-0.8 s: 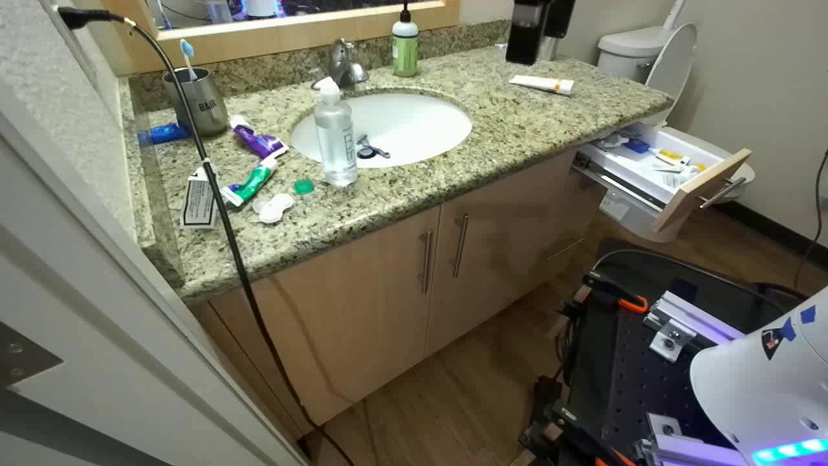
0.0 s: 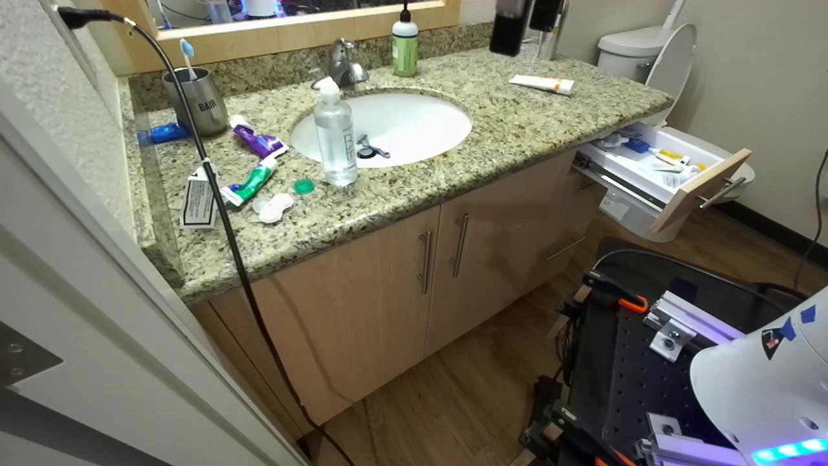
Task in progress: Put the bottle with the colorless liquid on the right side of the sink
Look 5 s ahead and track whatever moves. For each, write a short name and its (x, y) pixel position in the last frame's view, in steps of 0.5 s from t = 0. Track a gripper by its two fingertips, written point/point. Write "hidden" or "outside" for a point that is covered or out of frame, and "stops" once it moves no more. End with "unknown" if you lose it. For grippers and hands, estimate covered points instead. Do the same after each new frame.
gripper: (539, 27)/(508, 51) outside (395, 9)/(330, 18) (385, 49)/(325, 46) (353, 81)/(286, 72) (364, 82)/(305, 75) (363, 92)/(304, 83) (377, 105)/(322, 99) (377, 111)/(323, 105) (379, 121)/(324, 117) (371, 130)/(322, 128)

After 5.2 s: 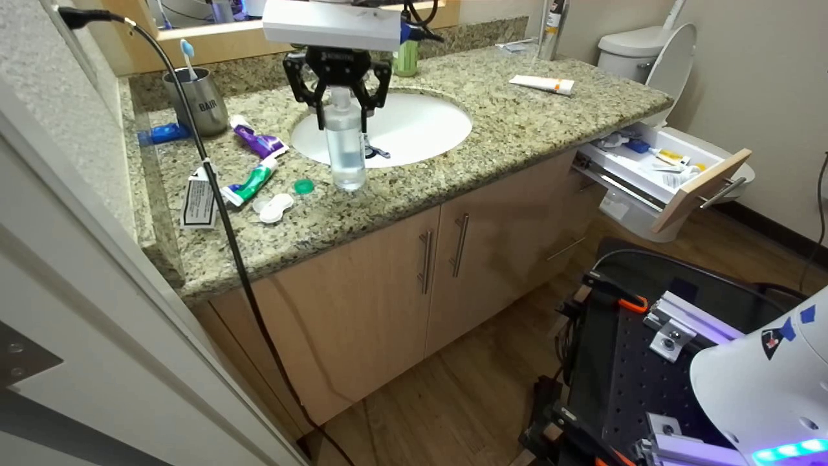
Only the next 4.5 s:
clear bottle of colorless liquid: (344, 142) (341, 123) (300, 3) hidden hidden (469, 30) (479, 52) (482, 52) (488, 58) (489, 58)
gripper: (363, 128)/(324, 126) (359, 113)/(323, 111) outside outside outside (473, 18)/(465, 9) (480, 40)/(481, 30) (484, 42)/(487, 32) (488, 53)/(494, 42) outside

